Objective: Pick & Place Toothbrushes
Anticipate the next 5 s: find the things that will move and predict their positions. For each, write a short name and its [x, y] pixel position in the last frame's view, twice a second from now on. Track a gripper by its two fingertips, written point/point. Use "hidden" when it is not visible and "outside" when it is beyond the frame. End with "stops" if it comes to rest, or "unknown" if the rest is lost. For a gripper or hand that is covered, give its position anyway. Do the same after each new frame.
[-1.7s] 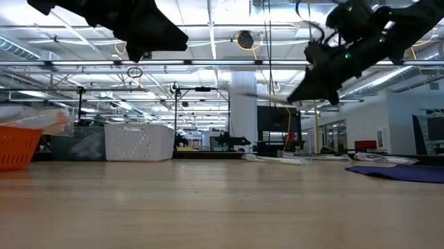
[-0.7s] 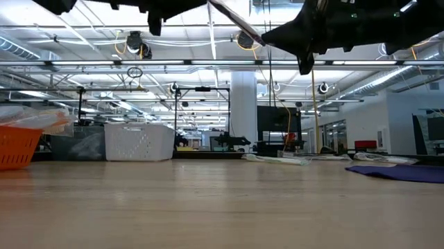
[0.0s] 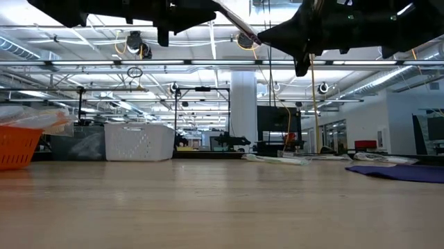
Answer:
wrapped dark toothbrush: [231, 16] [232, 15] [232, 14] [232, 15] [199, 28] [115, 46] [50, 42] [8, 40] [3, 65] [3, 77] [5, 89]
robot's left gripper: [215, 13]/[218, 6] [216, 4]/outside outside outside [209, 5]/[209, 4] [119, 19]/[119, 18] [50, 24]/[50, 23] outside outside outside outside
robot's right gripper: [258, 38]/[258, 38] [259, 35]/[259, 35] [259, 39]/[259, 39] [259, 39]/[259, 39] [260, 37]/[259, 48] [260, 40]/[259, 51] [260, 41]/[259, 52] [260, 42]/[259, 52] [260, 42]/[259, 52] [260, 43]/[260, 53] [261, 57]/[262, 65]

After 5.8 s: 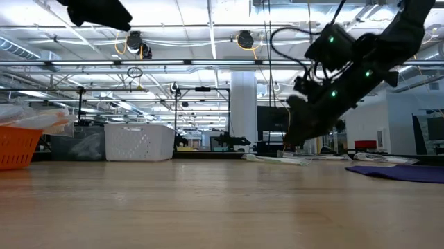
wrapped green toothbrush: [276, 160] [276, 160] [274, 159] [253, 116] [242, 38] [247, 16] [248, 15] [245, 15] [231, 21] [161, 52] [133, 87]
robot's left gripper: [130, 28]/[131, 20] [143, 46]/[147, 41] [147, 56]/[151, 53] [153, 50]/[158, 45] [177, 26]/[183, 16] outside [229, 2]/outside outside [225, 2]/[225, 1] [164, 41]/[164, 41] [134, 80]/[134, 80]
robot's right gripper: [285, 138]/[292, 140] [281, 157]/[289, 158] [286, 164]/[289, 164] [264, 137]/[265, 138] [250, 51]/[250, 52] [254, 20]/[254, 21] [254, 21]/[254, 23] [254, 23]/[254, 25] [253, 43]/[255, 52] [253, 54]/[256, 62] [253, 54]/[256, 61]

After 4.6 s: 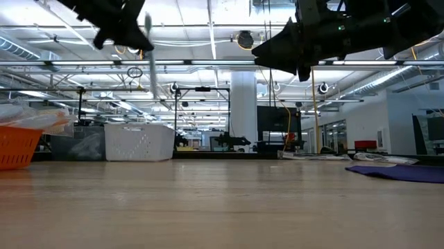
wrapped green toothbrush: [151, 57] [130, 91] [137, 107] [141, 118] hidden hidden hidden hidden hidden hidden hidden
robot's left gripper: [156, 47]/[156, 46] [134, 83]/[134, 83] [138, 110]/[138, 110] [143, 118]/[146, 118] [140, 118]/[149, 118] [159, 105]/[168, 101] [179, 87]/[184, 79] [186, 75]/[192, 67] [193, 69]/[200, 60] [194, 69]/[202, 61] [195, 75]/[203, 68]
robot's right gripper: [253, 54]/[256, 62] [253, 54]/[256, 61] [253, 54]/[256, 61] [253, 55]/[256, 62] [253, 56]/[256, 63] [260, 96]/[266, 100] [301, 130]/[308, 130] [325, 139]/[331, 138] [331, 144]/[337, 142] [320, 150]/[325, 148] [323, 159]/[327, 157]

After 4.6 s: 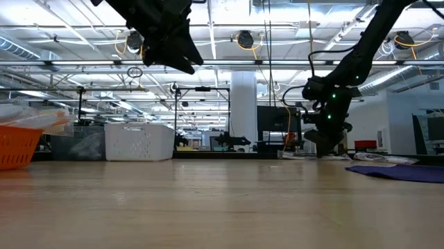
toothbrush in printed wrapper: [315, 157] [316, 157] [306, 146] [280, 120] [253, 91] [244, 54] [246, 30] [245, 31] [219, 33] [157, 33] [14, 18]
robot's left gripper: [195, 71]/[202, 63] [196, 75]/[203, 68] [196, 75]/[203, 68] [195, 75]/[203, 67] [195, 70]/[203, 62] [210, 44]/[217, 34] [228, 3]/outside [243, 9]/[246, 4] [241, 12]/[242, 12] [178, 11]/[178, 10] [45, 22]/[45, 21]
robot's right gripper: [320, 154]/[325, 152] [326, 159]/[328, 158] [321, 144]/[321, 144] [290, 120]/[290, 120] [266, 100]/[266, 100] [243, 56]/[243, 56] [247, 28]/[247, 28] [247, 27]/[247, 27] [247, 36]/[247, 37] [248, 43]/[247, 48] [248, 44]/[247, 48]

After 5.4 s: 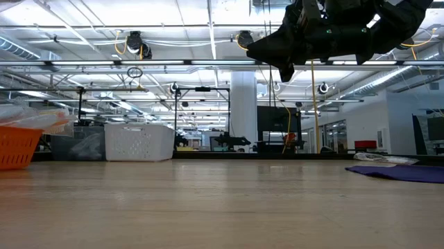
toothbrush in printed wrapper: [3, 3] hidden hidden hidden [19, 95] stops
robot's left gripper: outside outside outside outside outside [79, 57]/[82, 53] [112, 53]/[116, 50] [120, 54]/[124, 52] stops
robot's right gripper: [248, 48]/[248, 53] [248, 49]/[248, 53] [248, 49]/[248, 54] [248, 50]/[248, 54] [248, 51]/[248, 55] [282, 108]/[283, 109] [347, 145]/[349, 145] [376, 150]/[378, 149] [377, 154]/[382, 151] [393, 160]/[397, 155] [398, 164]/[401, 162]

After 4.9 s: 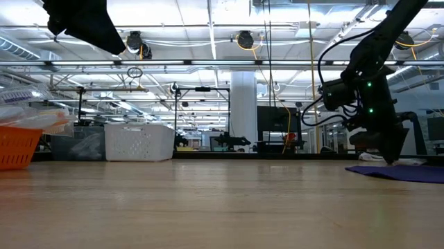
toothbrush in clear wrapper: [391, 160] [375, 158] [347, 156] [338, 160] [337, 160] [336, 160] [314, 140] [283, 99] [262, 41] [250, 11] [255, 3]
robot's left gripper: [120, 54]/[124, 51] [120, 54]/[124, 51] [119, 63]/[123, 61] [124, 60]/[128, 57] [125, 59]/[129, 56] [126, 58]/[130, 56] [126, 58]/[130, 56] [144, 49]/[148, 46] [168, 27]/[173, 21] outside outside
robot's right gripper: [398, 164]/[402, 161] [390, 166]/[390, 166] [342, 136]/[342, 136] [323, 122]/[323, 122] [336, 150]/[338, 150] [335, 164]/[336, 161] [326, 158]/[326, 158] [282, 103]/[282, 103] [255, 36]/[255, 36] outside outside

